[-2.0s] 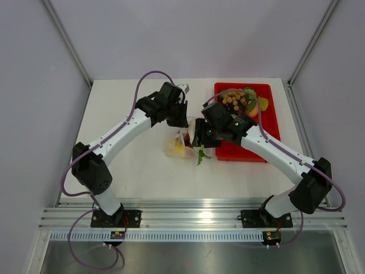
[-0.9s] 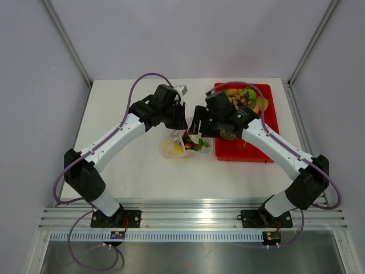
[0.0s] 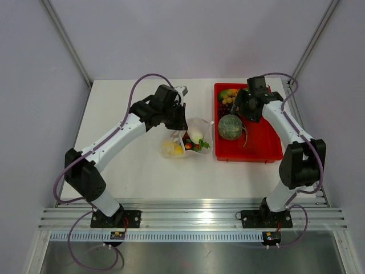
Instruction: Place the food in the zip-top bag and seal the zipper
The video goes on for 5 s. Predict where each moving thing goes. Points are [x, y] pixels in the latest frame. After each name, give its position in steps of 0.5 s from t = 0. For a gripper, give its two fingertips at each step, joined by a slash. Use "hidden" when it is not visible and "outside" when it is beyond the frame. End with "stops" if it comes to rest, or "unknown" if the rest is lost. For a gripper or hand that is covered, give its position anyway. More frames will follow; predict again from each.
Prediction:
dark red grape bunch: [229, 112] [229, 112] [229, 114] [230, 115] [230, 115] [230, 115] [231, 115] [232, 114] [234, 114] [214, 123] [197, 130]
green netted melon: [230, 127] [230, 127] [248, 142] stops
tan longan cluster: [236, 99] hidden [236, 99] [236, 99] [236, 100] [236, 101] [235, 103] [235, 105] stops
robot's right gripper: [232, 113]/[247, 119] [224, 114]/[241, 115] [244, 128]/[262, 130] [245, 110]/[260, 115] [240, 113]/[253, 117] [230, 121]/[243, 119] [233, 123]/[238, 122] [239, 118]/[239, 118] [241, 116]/[241, 116] [220, 123]/[220, 123] [201, 129]/[201, 129]

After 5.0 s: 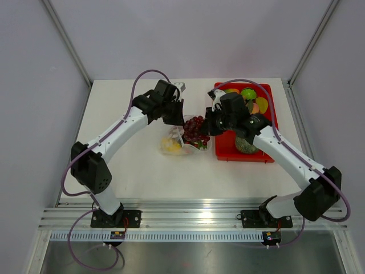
dark red grape bunch: [196, 131] [191, 136] [188, 138] [186, 136] [182, 133] hidden [185, 139] [185, 138] stops
yellow toy food: [171, 146] [169, 147] [168, 147] [170, 148] [178, 151] [180, 152] [180, 152] [179, 152] [177, 150] stops
small red fruits with green leaves: [192, 142] [190, 148] [189, 150] [190, 149] [194, 147] [195, 147] [196, 148] [194, 148] [191, 147] stops
robot's left gripper: [184, 124]/[184, 124] [186, 124]/[186, 124] [185, 124]/[185, 124] [184, 124]/[184, 124] [172, 106]/[188, 110] [184, 125]/[196, 137] [188, 133]/[197, 144] [191, 138]/[191, 138] [183, 132]/[183, 132] stops
robot's right gripper: [200, 131]/[201, 131] [185, 136]/[193, 134] [198, 128]/[212, 127] [204, 142]/[205, 142] [196, 129]/[196, 129] [196, 131]/[196, 131] [195, 129]/[196, 130] [198, 123]/[205, 125] [213, 129]/[222, 125] [207, 128]/[214, 121] [205, 120]/[205, 119]

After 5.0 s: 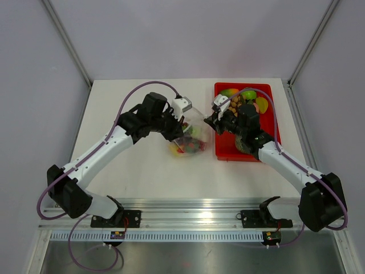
robot's left gripper: [183, 135]/[184, 135] [180, 111]/[190, 125] [200, 111]/[203, 124] [205, 120]/[205, 127] [205, 122]/[206, 127] [205, 125]/[205, 126] [205, 126]/[205, 126] [206, 126]/[206, 126] [199, 130]/[199, 131] [189, 127]/[189, 128] [174, 129]/[174, 130]
robot's right gripper: [205, 119]/[205, 119] [204, 120]/[204, 120] [204, 122]/[204, 122] [203, 124]/[203, 124] [203, 125]/[203, 125] [204, 126]/[204, 126] [204, 125]/[204, 125] [207, 123]/[207, 123] [210, 123]/[210, 123] [215, 121]/[215, 121] [217, 120]/[217, 120]

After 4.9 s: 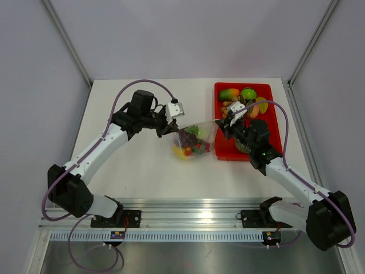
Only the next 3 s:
clear zip-top bag: [194, 139] [191, 138] [189, 138] [186, 114] [174, 109] stops
white radish with green leaves: [197, 132] [198, 132] [199, 131] [193, 108] [181, 109] stops
dark red grape bunch: [187, 138] [183, 136] [183, 136] [178, 115] [168, 103] stops
yellow toy food: [181, 152] [180, 151] [181, 151] [178, 130] [167, 120] stops
small red fruits with green leaves: [196, 149] [194, 148] [194, 147] [191, 125] [173, 119] stops
robot's left gripper: [178, 129]/[178, 129] [164, 129]/[164, 130] [156, 132]/[156, 132] [153, 115]/[154, 116] [134, 88]/[150, 100] [127, 97]/[147, 102] [120, 130]/[140, 130]
robot's right gripper: [217, 120]/[217, 120] [217, 120]/[217, 120] [216, 120]/[216, 120] [209, 99]/[209, 99] [191, 104]/[199, 97] [209, 103]/[228, 98] [237, 129]/[259, 132]

